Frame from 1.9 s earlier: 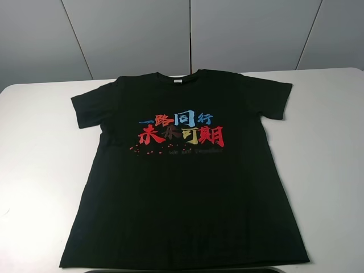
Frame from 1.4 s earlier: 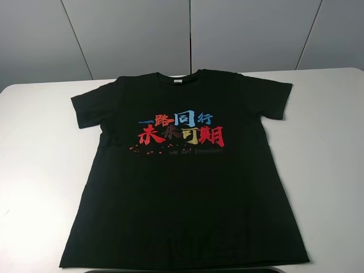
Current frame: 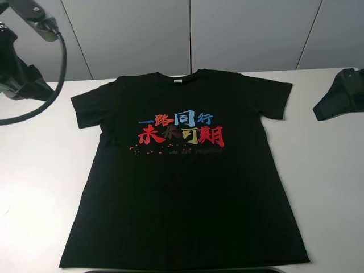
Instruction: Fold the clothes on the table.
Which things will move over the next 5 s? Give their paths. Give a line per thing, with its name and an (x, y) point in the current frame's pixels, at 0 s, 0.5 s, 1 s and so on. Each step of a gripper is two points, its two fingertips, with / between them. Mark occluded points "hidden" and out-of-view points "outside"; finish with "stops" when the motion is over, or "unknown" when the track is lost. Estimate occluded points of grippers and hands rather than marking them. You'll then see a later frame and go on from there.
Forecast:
black printed T-shirt: (183, 169) (183, 169) (183, 169) (183, 169) (182, 169) (178, 167) (176, 166) (176, 166) (176, 166) (176, 166) (179, 163)
left gripper: (53, 100)/(24, 98) (99, 120)/(82, 113) (114, 139)/(101, 130) (114, 150)/(102, 140) (115, 149)/(105, 140) (114, 144)/(110, 141) stops
right gripper: (316, 118)/(362, 111) (302, 113)/(346, 107) (274, 107)/(312, 96) (256, 111)/(287, 97) (248, 118)/(276, 101) (247, 120)/(272, 104) (240, 128)/(261, 115) (235, 149)/(251, 137) (233, 149)/(248, 137) (235, 145)/(242, 139) (236, 139)/(240, 135)

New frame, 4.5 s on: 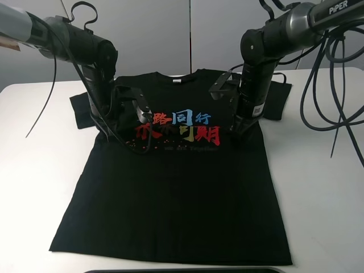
black printed T-shirt: (176, 166) (179, 163) (182, 141) (187, 92) (194, 61) (189, 89) (184, 117) (190, 147) (191, 144) (191, 139) (195, 140)
left gripper: (113, 143)/(111, 141) (114, 142)/(111, 140) (113, 121)/(110, 119) (112, 70)/(108, 69) (104, 38)/(100, 38) (96, 75)/(91, 74) (88, 111)/(82, 110) (88, 156)/(82, 155) (104, 141)/(99, 141) (122, 125)/(118, 124) (131, 117)/(116, 101)
right gripper: (235, 145)/(242, 139) (236, 139)/(240, 135) (239, 111)/(242, 110) (245, 53)/(249, 52) (261, 11)/(266, 11) (267, 53)/(272, 53) (272, 96)/(278, 96) (281, 152)/(287, 152) (268, 146)/(273, 146) (253, 139)/(257, 139) (245, 127)/(260, 126)

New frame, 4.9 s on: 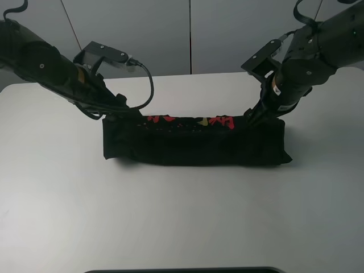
black printed T-shirt: (195, 140) (195, 140) (196, 140) (196, 140) (197, 140) (204, 138) (215, 132) (221, 126) (198, 126) (182, 133) (180, 133)
left gripper: (134, 116)/(123, 99) (113, 120)/(80, 115) (110, 142)/(79, 138) (108, 147)/(77, 142) (108, 148)/(77, 142) (107, 148)/(77, 143) (106, 149)/(76, 143) (106, 150)/(76, 143) (106, 148)/(76, 142) (107, 146)/(77, 140) (118, 123)/(87, 117)
right gripper: (245, 127)/(254, 127) (245, 125)/(295, 118) (253, 134)/(297, 129) (250, 144)/(292, 142) (250, 148)/(292, 146) (265, 146)/(277, 145) (275, 122)/(283, 121) (276, 100)/(283, 99) (214, 96)/(221, 95) (174, 117)/(182, 116) (200, 105)/(218, 103)

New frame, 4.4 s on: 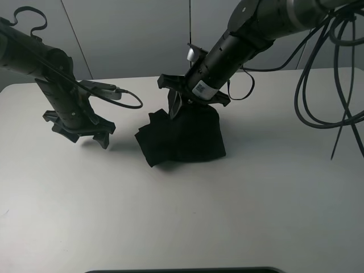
black printed T-shirt: (182, 133) (181, 133) (179, 132) (178, 132) (177, 132) (177, 133) (174, 135) stops
left gripper: (106, 149)/(76, 143) (116, 126)/(86, 119) (127, 103)/(95, 96) (138, 80)/(105, 73) (176, 101)/(144, 89) (175, 121)/(147, 106) (150, 125)/(123, 109) (134, 133)/(106, 116) (126, 138)/(97, 120) outside outside
right gripper: (171, 118)/(177, 117) (197, 107)/(214, 104) (223, 95)/(250, 91) (249, 84)/(287, 78) (253, 88)/(292, 82) (254, 90)/(294, 85) (254, 92)/(294, 86) (255, 95)/(294, 88) (279, 96)/(311, 89) (329, 94)/(346, 89) (354, 93)/(363, 88)

